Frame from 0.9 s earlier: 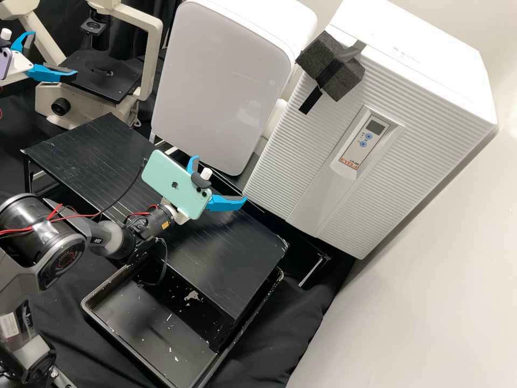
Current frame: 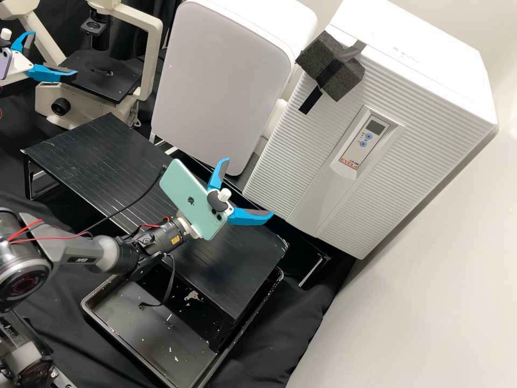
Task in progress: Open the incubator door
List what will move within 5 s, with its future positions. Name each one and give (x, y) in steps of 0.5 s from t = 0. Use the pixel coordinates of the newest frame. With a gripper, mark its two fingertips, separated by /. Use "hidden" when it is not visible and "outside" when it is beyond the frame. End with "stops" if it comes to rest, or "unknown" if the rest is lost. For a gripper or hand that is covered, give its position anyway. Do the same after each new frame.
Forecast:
white ribbed incubator door: (356, 150) (356, 150) (356, 150) (356, 150) (356, 150) (356, 150) (356, 150) (356, 150) (356, 153) (358, 165) (359, 177)
robot's right gripper: (271, 214)/(224, 159) (298, 181)/(245, 122) (313, 168)/(261, 109) (318, 163)/(266, 107) (312, 149)/(290, 123) (314, 153)/(293, 126) (310, 151)/(288, 125) (307, 149)/(285, 124) (306, 152)/(284, 127) (298, 169)/(276, 142) (269, 200)/(253, 166)

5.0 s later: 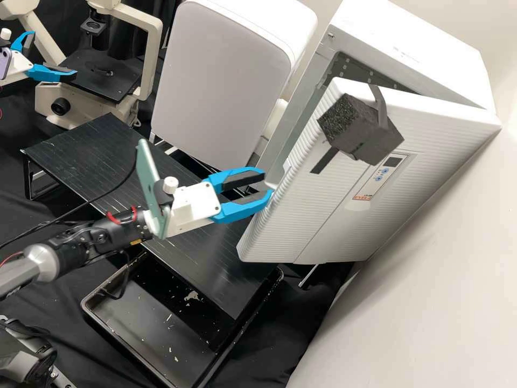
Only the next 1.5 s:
white ribbed incubator door: (359, 177) (365, 191) (373, 203) (378, 209)
robot's right gripper: (269, 200)/(253, 166) (241, 196)/(223, 166) (247, 200)/(199, 142) (245, 189)/(191, 132)

